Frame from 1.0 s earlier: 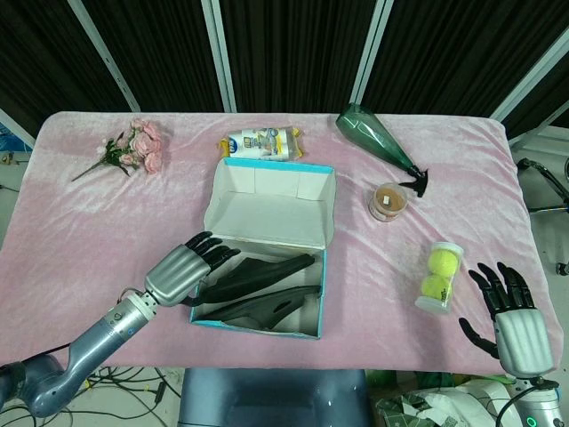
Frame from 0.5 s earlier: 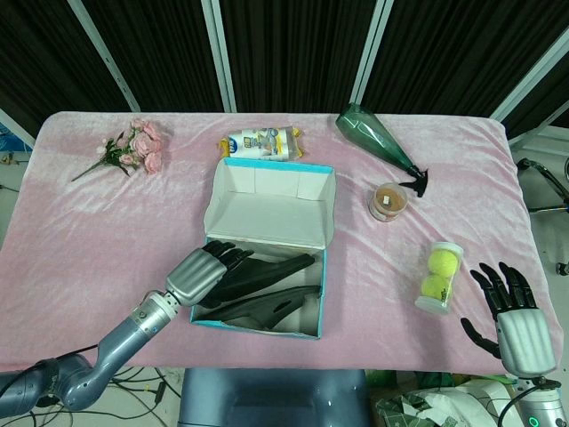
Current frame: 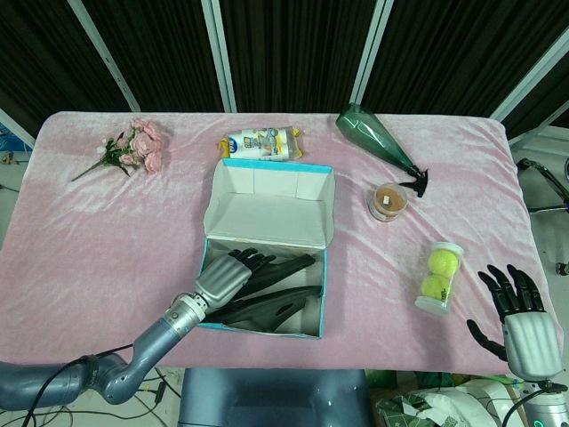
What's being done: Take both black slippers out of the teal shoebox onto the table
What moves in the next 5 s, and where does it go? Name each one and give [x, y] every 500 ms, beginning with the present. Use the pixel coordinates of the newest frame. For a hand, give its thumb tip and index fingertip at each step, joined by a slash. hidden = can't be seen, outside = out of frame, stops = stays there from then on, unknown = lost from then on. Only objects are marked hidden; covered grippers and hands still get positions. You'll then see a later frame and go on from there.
black slipper: [252, 277] [254, 271] [246, 262] [218, 253] [134, 221] [152, 221] stops
left robot hand: [244, 302]/[276, 257] [246, 289]/[270, 255] [233, 280]/[258, 246] [204, 274]/[226, 234] [133, 236]/[143, 199] [154, 233]/[163, 188] [147, 249]/[144, 186] [109, 270]/[95, 205] [85, 289]/[63, 224] stops
right robot hand: [468, 320]/[478, 272] [469, 319]/[481, 271] [469, 316]/[480, 268] [469, 313]/[479, 264] [464, 309]/[473, 260] [461, 310]/[470, 261] [433, 306]/[436, 251] [370, 309]/[353, 254] [310, 318]/[273, 273] [299, 316]/[262, 278] [288, 314]/[258, 287]

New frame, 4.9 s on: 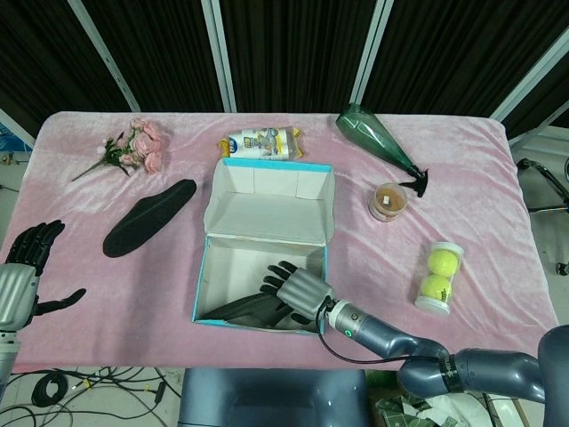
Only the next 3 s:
black slipper: [265, 305] [251, 298] [241, 286] [309, 240] [376, 240] [396, 231] [387, 244]
right robot hand: [292, 316]/[260, 288] [275, 305]/[253, 283] [266, 293]/[246, 271] [337, 255]/[324, 229] [396, 256]/[387, 231] [413, 247]/[404, 221] [417, 245]/[395, 210]

